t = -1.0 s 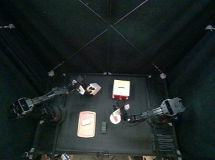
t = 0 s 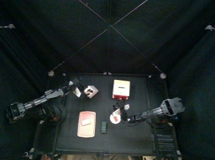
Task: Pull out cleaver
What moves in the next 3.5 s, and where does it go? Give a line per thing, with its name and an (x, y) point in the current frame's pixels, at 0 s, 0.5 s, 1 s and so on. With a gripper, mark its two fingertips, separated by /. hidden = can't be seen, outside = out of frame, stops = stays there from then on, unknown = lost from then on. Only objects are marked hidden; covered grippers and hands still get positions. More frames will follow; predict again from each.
cleaver with black handle: (88, 89) (88, 90) (87, 91) (85, 92) (83, 92) (84, 95) (94, 109) (96, 115)
robot's left gripper: (85, 86)/(87, 89) (86, 87)/(88, 90) (86, 88)/(87, 91) (81, 88)/(83, 91) (75, 87)/(77, 90) (77, 92)/(78, 95) (86, 108)/(85, 112) (87, 112)/(86, 116)

